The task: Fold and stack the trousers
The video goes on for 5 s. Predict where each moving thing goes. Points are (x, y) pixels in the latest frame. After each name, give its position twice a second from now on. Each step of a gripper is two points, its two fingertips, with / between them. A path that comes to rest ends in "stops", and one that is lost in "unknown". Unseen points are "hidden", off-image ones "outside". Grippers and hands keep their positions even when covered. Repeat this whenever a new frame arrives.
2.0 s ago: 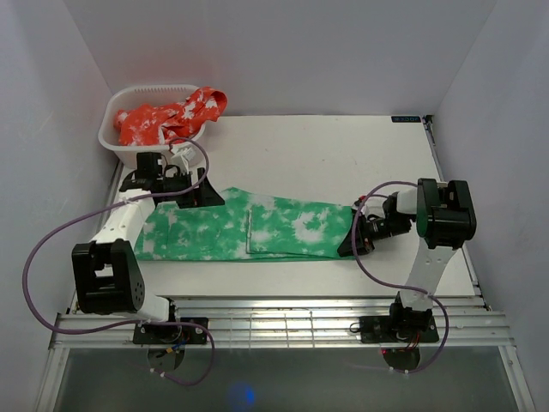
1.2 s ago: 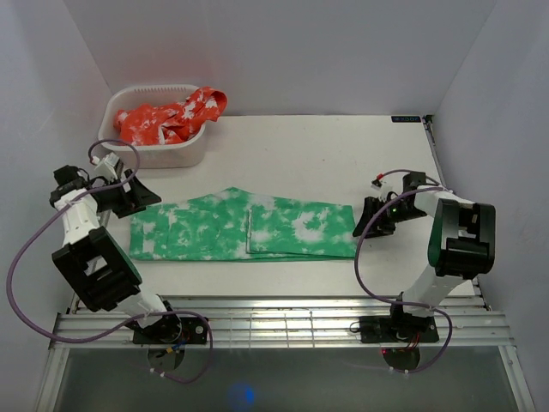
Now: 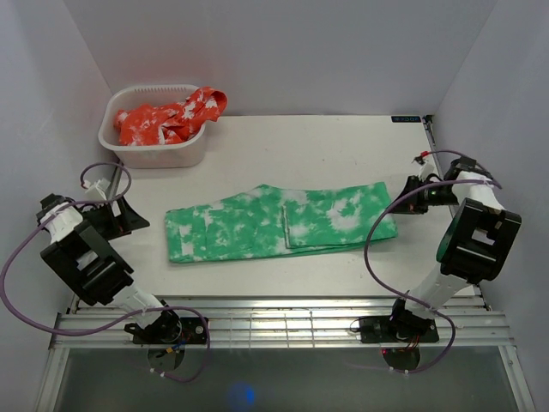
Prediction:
green tie-dye trousers: (282, 221) (296, 219) (273, 222) (267, 222) (260, 223) (256, 226) (254, 227) (252, 227) stops
robot's left gripper: (132, 229)/(149, 222) (182, 235)/(193, 230) (198, 233)/(199, 233) (204, 233)/(204, 233) (206, 232)/(206, 232) (208, 232)/(208, 232) (209, 233)/(209, 233) (210, 234)/(210, 234) (210, 234)/(210, 234) (207, 237)/(210, 234) (172, 228)/(182, 221)
robot's right gripper: (386, 211)/(386, 211) (390, 195)/(390, 195) (332, 191)/(332, 191) (281, 195)/(281, 195) (239, 212)/(239, 212) (224, 213)/(224, 213) (212, 221)/(212, 221) (208, 223)/(208, 223) (200, 224)/(200, 224) stops

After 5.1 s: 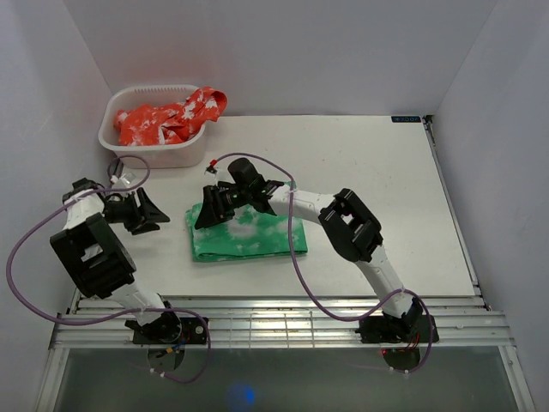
green tie-dye trousers: (249, 227) (249, 227) (249, 227) (249, 227) (249, 227) (249, 227) (249, 227) (286, 212) (356, 199) (359, 198) (359, 193)
robot's left gripper: (161, 226)/(171, 218) (193, 211)/(198, 212) (209, 248)/(211, 247) (198, 241)/(203, 238) (200, 211)/(205, 208) (191, 195)/(201, 191) (154, 169)/(178, 169) (155, 178)/(178, 177) stops
robot's right gripper: (195, 226)/(203, 226) (244, 183)/(250, 176) (280, 233)/(284, 232) (284, 237)/(290, 238) (271, 195)/(278, 193) (281, 189)/(292, 186) (230, 246)/(240, 225) (284, 231)/(295, 212) (361, 201)/(375, 184) (352, 195)/(375, 187) (353, 217)/(376, 211)

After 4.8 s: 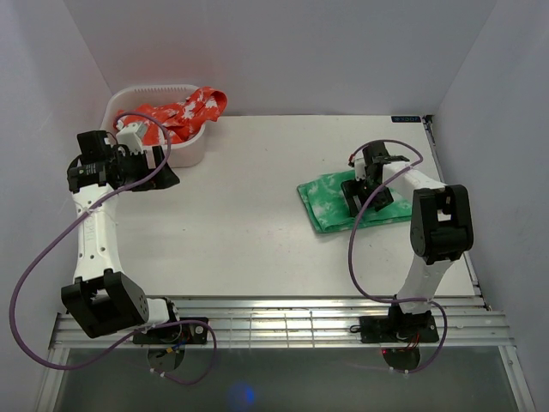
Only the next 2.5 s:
green tie-dye trousers: (359, 198) (359, 185) (376, 156) (391, 136) (393, 138) (392, 142)
robot's right gripper: (353, 217)/(376, 210) (353, 210)/(376, 204) (367, 167)/(389, 164) (383, 148)/(405, 142) (389, 154)/(411, 144) (399, 145)/(429, 133)

